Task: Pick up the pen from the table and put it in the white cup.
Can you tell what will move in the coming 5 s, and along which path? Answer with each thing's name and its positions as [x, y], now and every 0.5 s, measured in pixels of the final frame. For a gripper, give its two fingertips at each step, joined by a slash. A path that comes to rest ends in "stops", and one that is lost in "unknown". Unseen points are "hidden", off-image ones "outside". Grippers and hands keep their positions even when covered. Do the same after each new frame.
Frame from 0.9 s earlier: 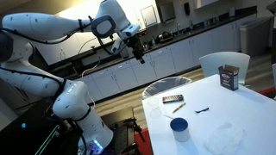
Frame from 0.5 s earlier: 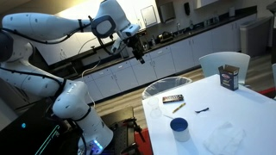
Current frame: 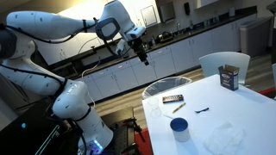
gripper: [148, 64]/[147, 58] [165, 81]/[165, 72] [169, 86]/[168, 77] [173, 91]/[169, 84] [180, 100]/[173, 94] [184, 106]/[177, 100] [186, 108]/[180, 103] [185, 107]/[183, 105] [186, 106]/[185, 104] [181, 109]/[181, 107] [186, 112]/[187, 110]

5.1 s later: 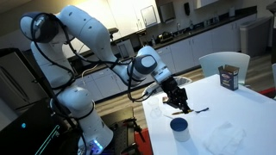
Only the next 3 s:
yellow pen: [182, 112] [179, 110] [175, 111] [176, 114] [180, 118] [183, 122] [182, 127]
gripper: [187, 112]/[188, 110] [184, 109]/[186, 107] [177, 109]/[179, 108] [177, 113]/[180, 111] [182, 116]/[184, 115] [186, 121]/[188, 120] [185, 124]/[190, 120]

